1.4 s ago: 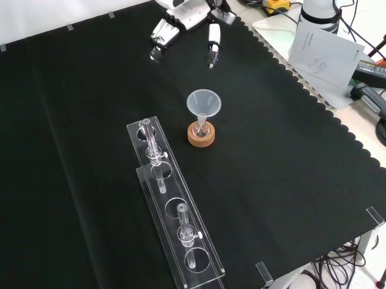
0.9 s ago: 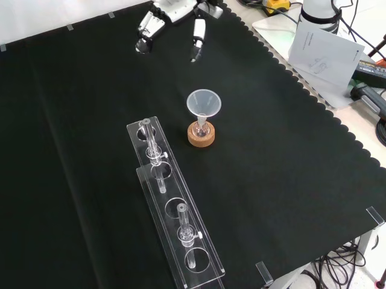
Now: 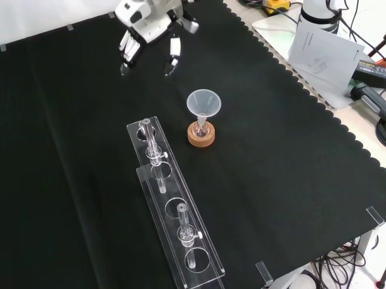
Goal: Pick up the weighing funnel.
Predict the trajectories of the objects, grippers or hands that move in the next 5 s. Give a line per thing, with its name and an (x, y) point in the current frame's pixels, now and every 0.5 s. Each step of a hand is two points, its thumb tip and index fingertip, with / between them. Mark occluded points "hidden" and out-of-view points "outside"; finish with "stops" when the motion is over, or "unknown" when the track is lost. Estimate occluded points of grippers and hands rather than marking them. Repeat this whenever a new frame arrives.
white five-fingered robot hand: (166, 75)/(124, 74) (167, 95)/(127, 97) (168, 112)/(129, 117) (168, 117)/(129, 120) (168, 121)/(130, 123) (168, 125)/(131, 126) (166, 128)/(133, 128) (165, 129)/(137, 129) stops

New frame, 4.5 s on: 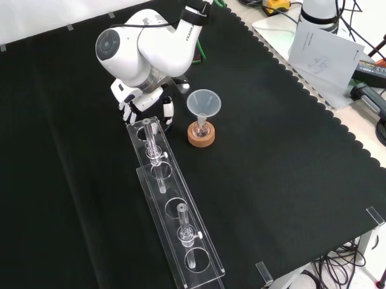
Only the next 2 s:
small clear glass weighing funnel: (154, 128) (154, 128) (155, 127) (154, 123) (150, 114)
white five-fingered robot hand: (163, 130)/(138, 129) (164, 132)/(139, 131) (164, 133)/(141, 132) (164, 129)/(140, 127) (161, 121)/(138, 117)

